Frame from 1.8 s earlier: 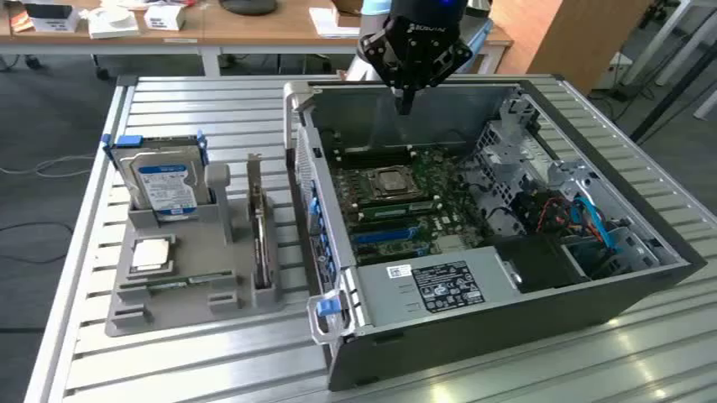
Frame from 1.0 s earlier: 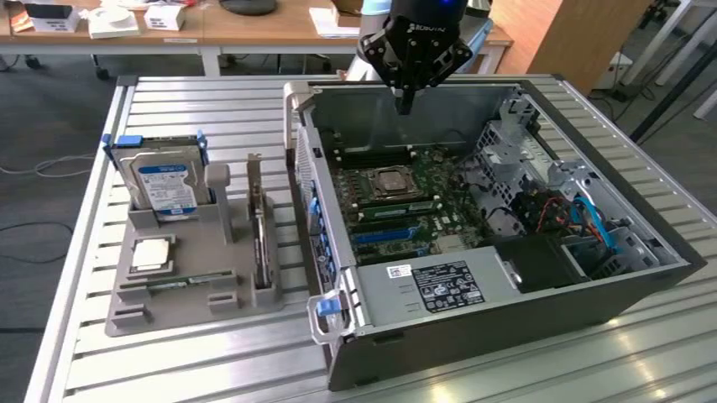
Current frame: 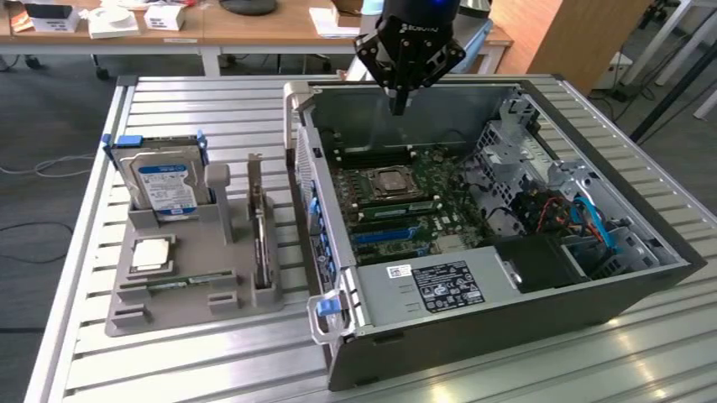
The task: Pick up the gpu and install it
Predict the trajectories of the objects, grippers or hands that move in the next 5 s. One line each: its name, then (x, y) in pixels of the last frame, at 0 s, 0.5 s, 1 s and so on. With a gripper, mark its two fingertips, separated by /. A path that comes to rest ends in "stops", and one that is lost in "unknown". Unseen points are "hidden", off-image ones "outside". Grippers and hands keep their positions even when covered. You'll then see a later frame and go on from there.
gripper: (396, 111)/(396, 111) (390, 111)/(390, 111) (384, 112)/(383, 112) (376, 113)/(375, 113) (365, 113)/(365, 113) (354, 114)/(353, 114) (342, 115)/(342, 115) (330, 116)/(330, 116) (318, 117)/(317, 117) (305, 117)/(304, 117) (292, 118)/(292, 118)

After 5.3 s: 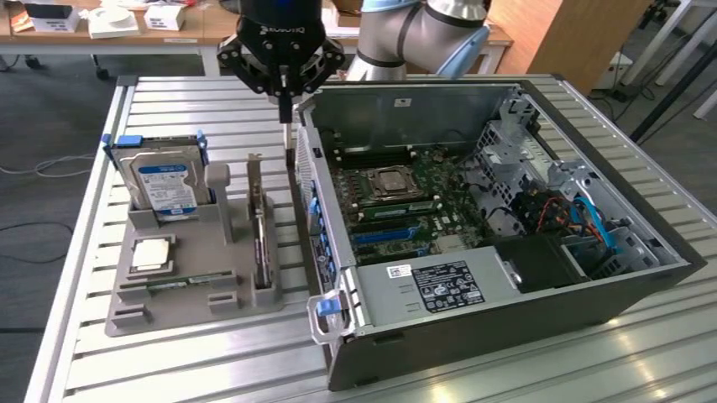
gripper: (285, 119)/(285, 119) (273, 120)/(273, 120) (262, 120)/(262, 120) (260, 120)/(259, 120) (256, 121)/(256, 121) (254, 122)/(254, 122) (253, 124)/(252, 124) (253, 129)/(253, 129) (254, 134)/(253, 134) (254, 139)/(253, 139) (254, 144)/(253, 144)

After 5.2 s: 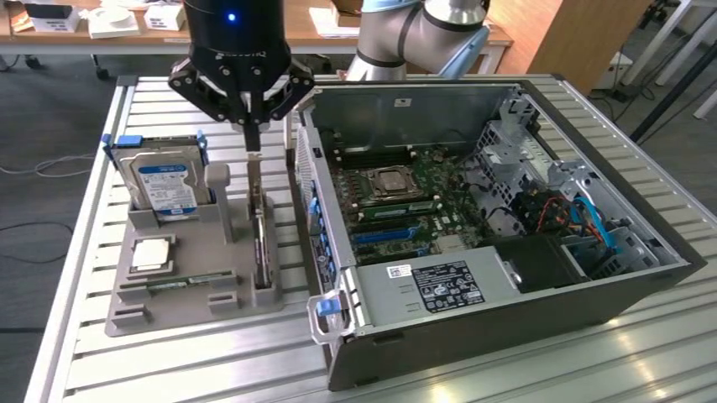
gripper: (254, 146)/(253, 146) (253, 148)/(253, 148) (253, 149)/(253, 149) (253, 149)/(253, 149) (257, 149)/(249, 149) (266, 148)/(240, 149) (268, 148)/(238, 149) (269, 148)/(237, 149) (272, 148)/(234, 149) (272, 152)/(234, 153) (272, 158)/(235, 159)

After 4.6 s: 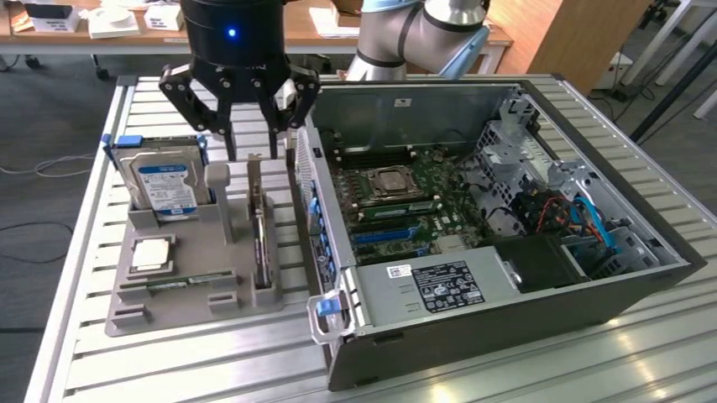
gripper: (272, 153)/(234, 154) (272, 159)/(235, 161) (272, 165)/(236, 167) (273, 172)/(237, 173) (273, 177)/(238, 179) (273, 183)/(238, 185) (274, 189)/(239, 191) (274, 195)/(240, 197) (274, 200)/(241, 202) (274, 205)/(241, 207) (274, 211)/(242, 213)

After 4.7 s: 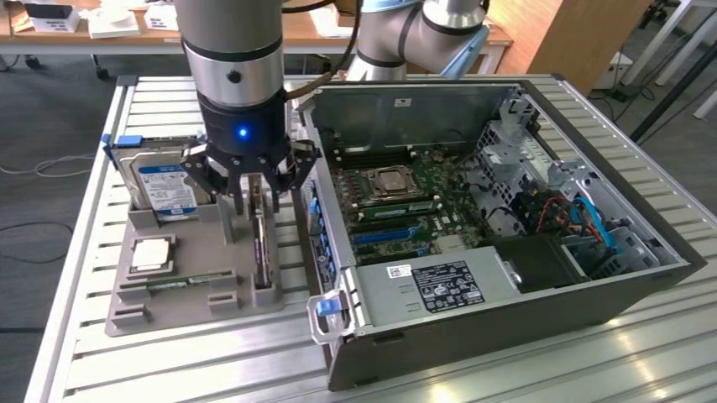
gripper: (274, 208)/(242, 210) (275, 211)/(242, 213) (275, 212)/(242, 214) (275, 214)/(242, 216) (275, 218)/(243, 220) (275, 222)/(244, 224) (276, 226)/(244, 229) stops

